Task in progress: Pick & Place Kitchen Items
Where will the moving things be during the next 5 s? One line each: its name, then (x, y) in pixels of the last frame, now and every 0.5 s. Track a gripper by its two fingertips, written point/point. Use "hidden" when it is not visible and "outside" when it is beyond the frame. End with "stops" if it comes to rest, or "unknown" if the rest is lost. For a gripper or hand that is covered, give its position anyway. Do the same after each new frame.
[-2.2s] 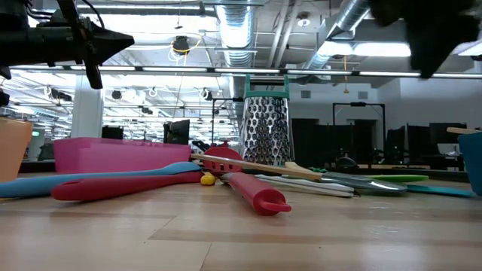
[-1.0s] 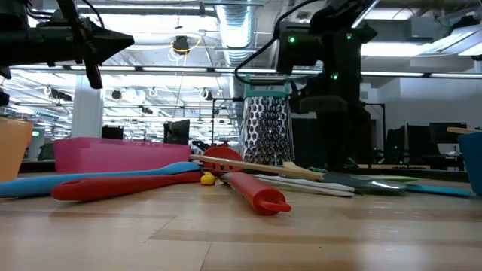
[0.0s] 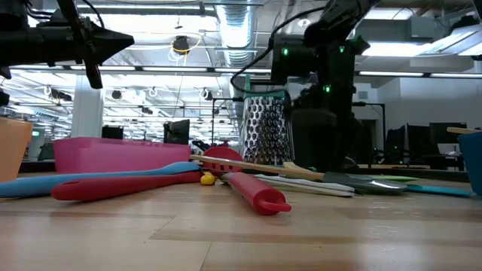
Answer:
teal plastic utensil: (399, 184) (399, 184) (387, 178) (358, 141) (339, 75) hidden hidden hidden (467, 36) hidden hidden
green-handled knife: (371, 178) (370, 178) (370, 177) (364, 176) (350, 183) stops
robot's right gripper: (322, 179)/(333, 176) (332, 190)/(338, 188) (329, 183)/(331, 183) (309, 132)/(311, 133) (303, 55)/(305, 59) outside outside outside (473, 37)/(478, 40) outside outside

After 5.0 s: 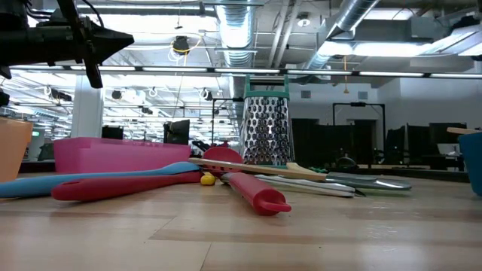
robot's right gripper: outside outside outside (373, 63)/(389, 71) (303, 120)/(327, 127) (286, 136)/(313, 144) (290, 124)/(318, 134) (293, 158)/(320, 162) (288, 156)/(315, 161) (290, 179)/(317, 181) (301, 179)/(307, 180)

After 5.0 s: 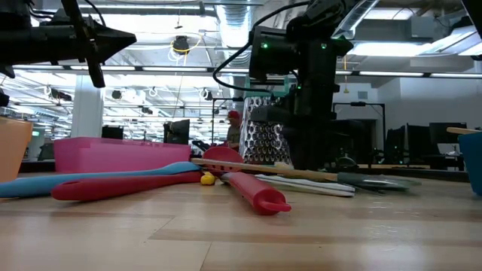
black slotted turner with wooden handle: (326, 178) (318, 154) (295, 121) (267, 81) (243, 47) (228, 26) (228, 25) (229, 26) (225, 19) (221, 17) (220, 22)
grey spatula with wooden handle: (310, 174) (297, 154) (275, 155) (256, 169) (253, 169) stops
robot's left gripper: (136, 38)/(136, 38) (138, 37)/(137, 32) (163, 34)/(161, 22) (183, 34)/(180, 20) (201, 9)/outside (216, 13)/outside (225, 22)/(222, 7) (225, 10)/outside (227, 21)/outside (227, 19)/outside (225, 9)/(224, 4)
robot's right gripper: (301, 179)/(307, 180) (291, 152)/(297, 154) (273, 122)/(278, 123) (254, 65)/(258, 68) (228, 19)/(231, 24) (224, 7)/(227, 13) (224, 5)/(227, 11) (224, 6)/(227, 11) outside/(224, 5) outside/(222, 1) outside/(219, 5)

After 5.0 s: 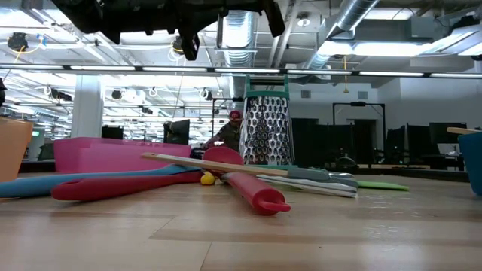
black slotted turner with wooden handle: (220, 22) (222, 25) hidden hidden hidden hidden (39, 27) hidden hidden hidden hidden
robot's left gripper: (225, 9)/(224, 4) (225, 7)/(225, 7) (225, 7)/(225, 6) outside outside outside (25, 17)/(25, 16) outside outside outside outside
robot's right gripper: outside/(219, 5) (217, 1)/(220, 7) outside/(230, 6) outside outside outside outside outside stops

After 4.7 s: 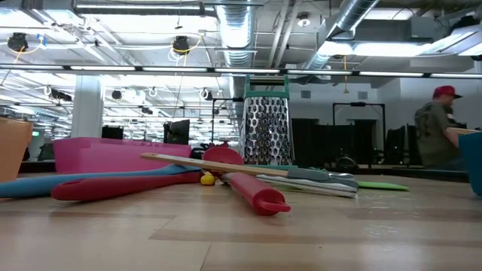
robot's left gripper: outside outside outside outside outside outside (186, 67)/(184, 50) (194, 101)/(191, 93) (206, 120)/(200, 119) (200, 149)/(192, 152) (195, 160)/(189, 164)

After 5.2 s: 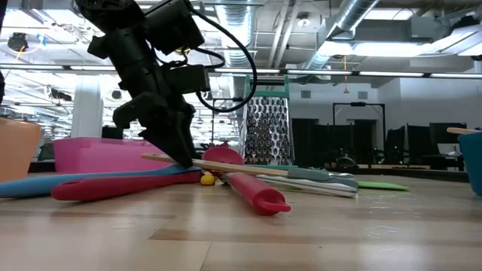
grey spatula with wooden handle: (252, 169) (250, 170) (258, 83) hidden hidden hidden hidden hidden hidden hidden hidden
robot's left gripper: (194, 161)/(189, 163) (190, 162)/(190, 163) (199, 89)/(199, 88) outside outside outside outside outside outside outside outside

